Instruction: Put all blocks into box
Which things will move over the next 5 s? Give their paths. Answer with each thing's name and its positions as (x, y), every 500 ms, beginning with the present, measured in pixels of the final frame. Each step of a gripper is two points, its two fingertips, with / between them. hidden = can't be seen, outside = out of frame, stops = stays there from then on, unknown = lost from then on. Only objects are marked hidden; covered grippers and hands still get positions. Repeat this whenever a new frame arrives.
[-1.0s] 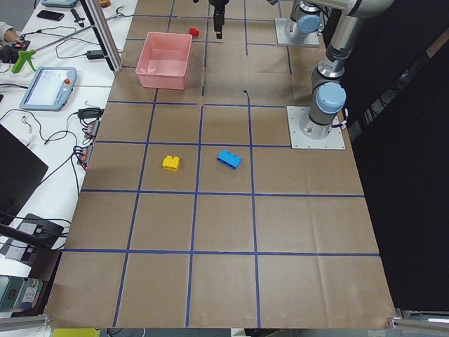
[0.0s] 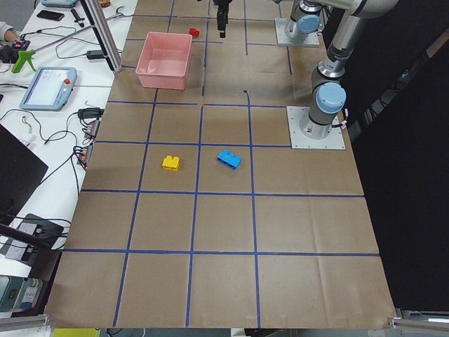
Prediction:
black robot gripper: (222, 37)/(222, 31) (220, 58)/(217, 52) (218, 79)/(212, 73) (223, 111)/(217, 106) (225, 138)/(220, 133) (221, 147)/(221, 142) (217, 156)/(222, 150) (219, 163)/(225, 155) stops

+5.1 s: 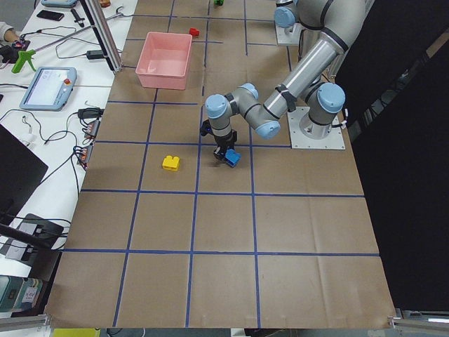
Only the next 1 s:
blue toy block: (229, 157) (214, 139) (193, 105)
black robot gripper: (221, 159)/(226, 154) (205, 142)/(210, 137) (184, 108)/(189, 103)

